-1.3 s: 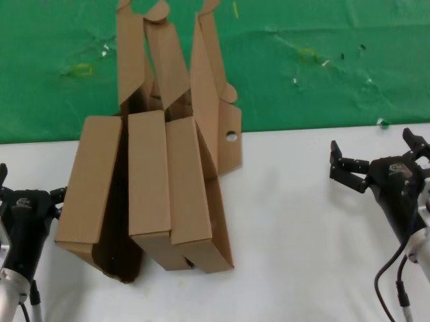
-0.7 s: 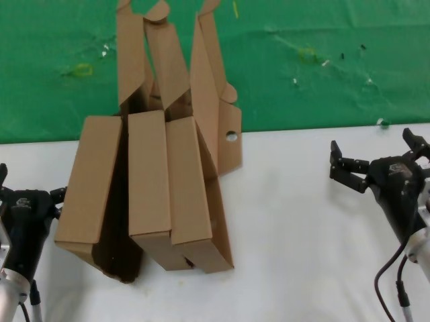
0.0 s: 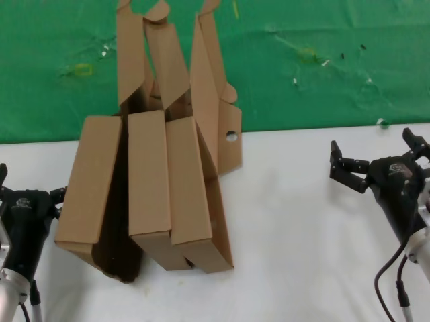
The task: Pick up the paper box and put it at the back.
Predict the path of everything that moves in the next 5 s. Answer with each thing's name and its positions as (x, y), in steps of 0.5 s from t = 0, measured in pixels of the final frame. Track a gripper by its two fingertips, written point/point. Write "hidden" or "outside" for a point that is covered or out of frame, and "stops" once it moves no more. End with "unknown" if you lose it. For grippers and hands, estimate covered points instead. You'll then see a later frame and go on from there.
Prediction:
brown cardboard box with open lid: (203, 160) (203, 160) (203, 160) (203, 160) (203, 160) (203, 161) (203, 163) (211, 159) (252, 131) (309, 96) (368, 59)
left gripper: (3, 164)/(81, 166) (7, 161)/(79, 163) (13, 159)/(76, 160) (26, 156)/(66, 157) (38, 154)/(57, 155) (46, 153)/(51, 153) stops
right gripper: (334, 142)/(406, 129) (345, 130)/(420, 117) (344, 133)/(416, 115) (293, 199)/(347, 153) (243, 264)/(277, 191) (210, 300)/(231, 222) (204, 293)/(220, 243) (207, 279)/(218, 255) (247, 241)/(252, 229) (305, 193)/(307, 189) (372, 137)/(373, 133)

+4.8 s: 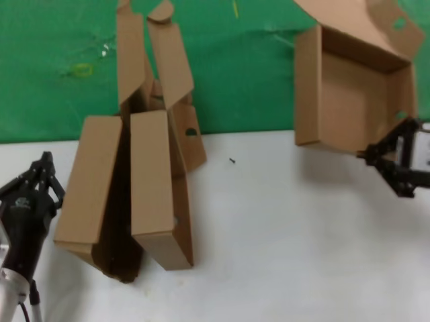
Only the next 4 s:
brown cardboard box with open lid: (358, 69) (359, 56) (337, 60) (334, 62) (329, 66) stops
left gripper: (45, 152)/(50, 152) (46, 153)/(51, 153) (46, 153)/(51, 153) (46, 153)/(51, 153) (46, 153)/(51, 153) (45, 153)/(52, 153) (39, 153)/(58, 153) (26, 157)/(67, 158) (12, 161)/(76, 162)
right gripper: (357, 156)/(358, 152) (368, 126)/(368, 121) (348, 124)/(348, 119) (345, 126)/(346, 114) (341, 109)/(354, 83) (313, 25)/(364, 0) (283, 30)/(342, 2) (274, 51)/(338, 13) (264, 72)/(334, 24)

